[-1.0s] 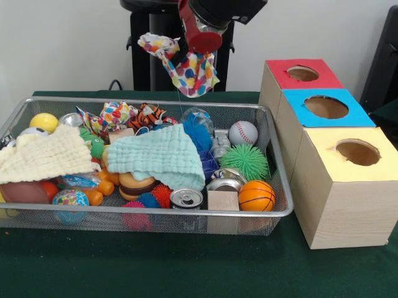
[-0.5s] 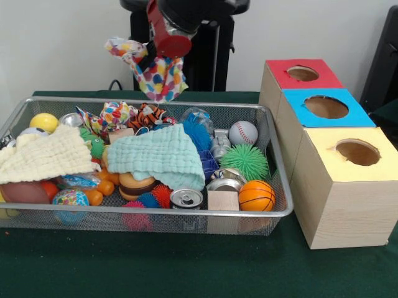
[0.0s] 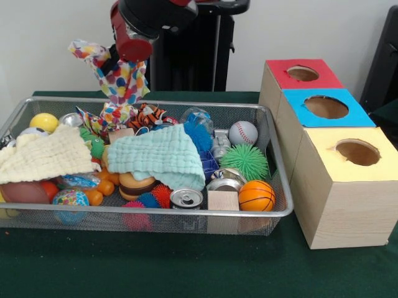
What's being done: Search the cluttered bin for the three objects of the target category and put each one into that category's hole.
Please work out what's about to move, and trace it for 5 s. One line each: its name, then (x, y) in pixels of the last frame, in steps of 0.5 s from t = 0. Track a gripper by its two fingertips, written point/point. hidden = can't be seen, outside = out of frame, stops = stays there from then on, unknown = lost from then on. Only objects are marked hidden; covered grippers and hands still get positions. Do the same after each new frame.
polka-dot cloth: (115, 72) (114, 76) (95, 109) stops
crushed clear plastic bottle: (197, 122) (197, 122) (197, 122) (197, 122) (197, 122) (197, 122) (197, 122) (197, 122) (197, 122) (193, 121) (186, 120)
crushed red can: (169, 123) (169, 123) (169, 123) (169, 123) (169, 123) (169, 123) (169, 123) (169, 123) (169, 123) (165, 123) (160, 119)
gripper: (99, 68)/(99, 68) (99, 72)/(98, 70) (101, 92)/(96, 75) (114, 97)/(108, 82) (141, 106)/(135, 91) (164, 108)/(157, 94) (197, 115)/(188, 101) (216, 117)/(207, 103) (213, 117)/(205, 102) (205, 114)/(198, 99) (200, 125)/(193, 110)

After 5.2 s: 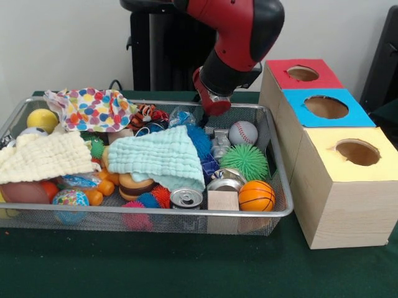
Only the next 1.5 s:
gripper: (193, 128)/(188, 113) (199, 118)/(193, 104) (195, 106)/(189, 92) (194, 105)/(188, 91)

